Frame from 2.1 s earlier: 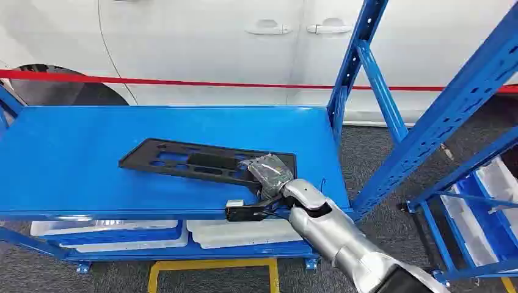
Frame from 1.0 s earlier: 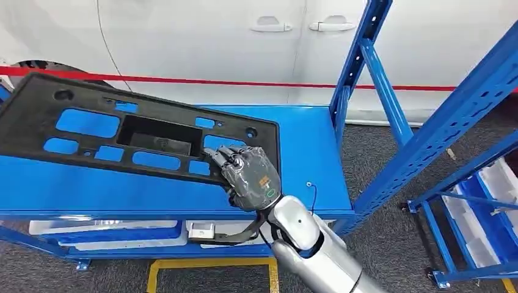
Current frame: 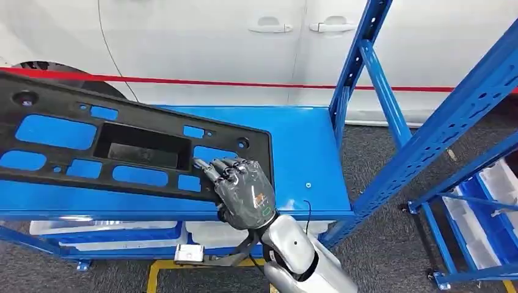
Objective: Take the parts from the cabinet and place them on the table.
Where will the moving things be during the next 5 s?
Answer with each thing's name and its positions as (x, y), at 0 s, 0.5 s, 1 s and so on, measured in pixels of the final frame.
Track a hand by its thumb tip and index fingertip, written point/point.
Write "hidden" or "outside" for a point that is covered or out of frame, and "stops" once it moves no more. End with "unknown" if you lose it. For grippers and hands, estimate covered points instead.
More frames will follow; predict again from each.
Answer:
black plastic license plate bracket: (121, 140) (124, 138) (127, 140) (129, 142) (131, 141) (132, 140) (133, 138) (133, 136) (133, 134) stops
five-fingered robot hand: (212, 182)/(194, 161) (214, 181)/(196, 160) (214, 181)/(197, 160) (215, 180)/(197, 160) (215, 179)/(198, 158) (215, 177)/(199, 156) (216, 176)/(199, 155) (216, 174)/(200, 154) stops

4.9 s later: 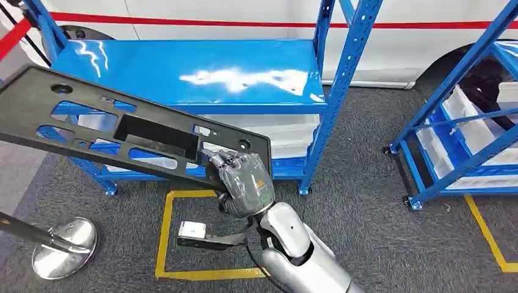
black plastic license plate bracket: (133, 132) (132, 130) (134, 128) (134, 129) (135, 128) (136, 129) (137, 128) (138, 127) (141, 126) (148, 125) (155, 124)
five-fingered robot hand: (217, 172)/(202, 151) (218, 171)/(202, 150) (219, 170)/(205, 149) (219, 171)/(206, 149) (219, 170)/(206, 148) (219, 171)/(206, 150) (220, 171)/(207, 149) (221, 171)/(208, 149) (224, 172)/(211, 150) (230, 174)/(220, 152) (236, 176)/(228, 155)

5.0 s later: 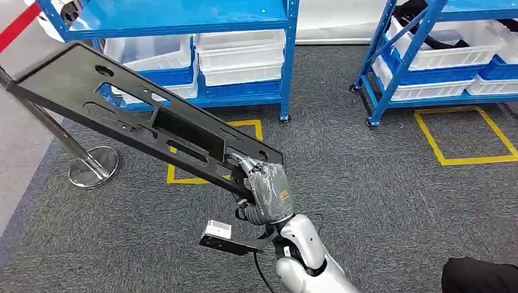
black plastic license plate bracket: (155, 124) (164, 121) (173, 124) (176, 131) (180, 132) (185, 137) (191, 141) (196, 142) (200, 141) (205, 142) (211, 144)
five-fingered robot hand: (236, 176)/(228, 155) (248, 178)/(243, 157) (258, 191)/(253, 169) (262, 200)/(257, 177) (265, 202)/(260, 180) (268, 206)/(263, 183) (272, 209)/(266, 186) (274, 211)/(269, 187) (277, 211)/(272, 187) (280, 213)/(274, 189) (283, 214)/(277, 190)
human hand on the left: outside outside outside outside outside outside (513, 136)/(508, 152) (502, 121)/(492, 133) (482, 105)/(470, 116) (453, 93)/(442, 103) (422, 83)/(413, 93)
human hand on the right: outside outside outside outside outside outside outside outside (473, 237)/(481, 243) (453, 219)/(460, 223) (434, 203)/(440, 208)

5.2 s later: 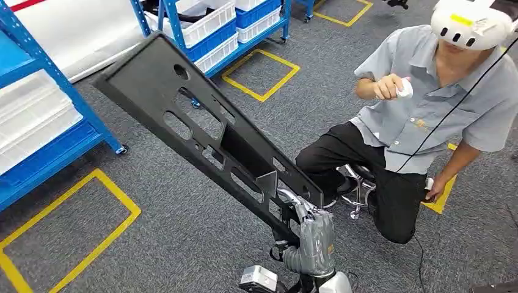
black plastic license plate bracket: (213, 144) (215, 144) (217, 143) (221, 144) (227, 144) (233, 146) (236, 145) (239, 144) (242, 144) (247, 144) (249, 144)
five-fingered robot hand: (284, 214)/(278, 190) (286, 214)/(281, 191) (287, 214)/(282, 191) (289, 214)/(285, 191) (291, 215)/(287, 191) (294, 218)/(291, 193) (296, 218)/(293, 193) (297, 218)/(295, 193) (299, 218)/(297, 194) (301, 218)/(300, 193) (303, 219)/(301, 194)
human hand on the left: (409, 79)/(401, 90) (388, 71)/(382, 81) (352, 62)/(346, 74) (339, 59)/(334, 69) (303, 55)/(298, 65) (282, 52)/(279, 62) (255, 53)/(252, 63) (228, 53)/(224, 64) outside (166, 65)/(165, 76) (140, 71)/(141, 84)
human hand on the right: (426, 197)/(432, 202) (410, 185)/(417, 188) (392, 172)/(398, 175) (379, 162)/(385, 165) (357, 151)/(363, 155) (340, 143)/(346, 146) (321, 138)/(327, 141) (302, 134)/(309, 136) (279, 128)/(285, 131) (263, 122)/(269, 125) (244, 123)/(250, 124)

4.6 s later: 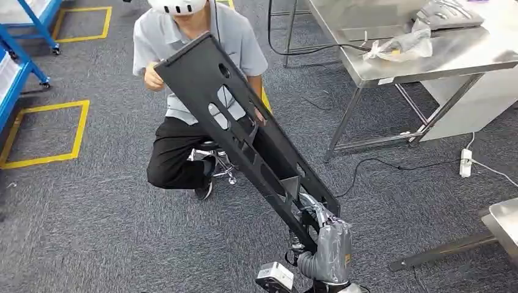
black plastic license plate bracket: (248, 144) (249, 144) (250, 144) (251, 144) (252, 143) (253, 143) (253, 143) (254, 143) (255, 143) stops
human hand on the left: (166, 65)/(165, 76) (134, 72)/(135, 86) (99, 82)/(103, 97) (57, 102)/(64, 117) (27, 118)/(36, 134) outside outside outside outside outside outside
human hand on the right: (260, 121)/(266, 124) (240, 123)/(246, 124) (219, 127)/(225, 127) (193, 139)/(199, 137) (173, 145)/(180, 141) (146, 159)/(153, 155) (127, 165)/(134, 161) (94, 188)/(101, 183) (65, 214)/(72, 208) (35, 242)/(42, 234) (15, 263)/(20, 254)

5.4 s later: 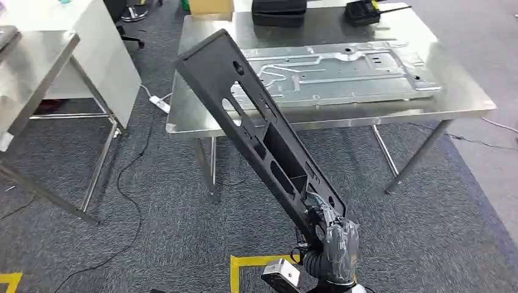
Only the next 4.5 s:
black plastic license plate bracket: (261, 142) (259, 145) (257, 146) (255, 147) (256, 147) (255, 147) (254, 146) (253, 145) (251, 142) (249, 138)

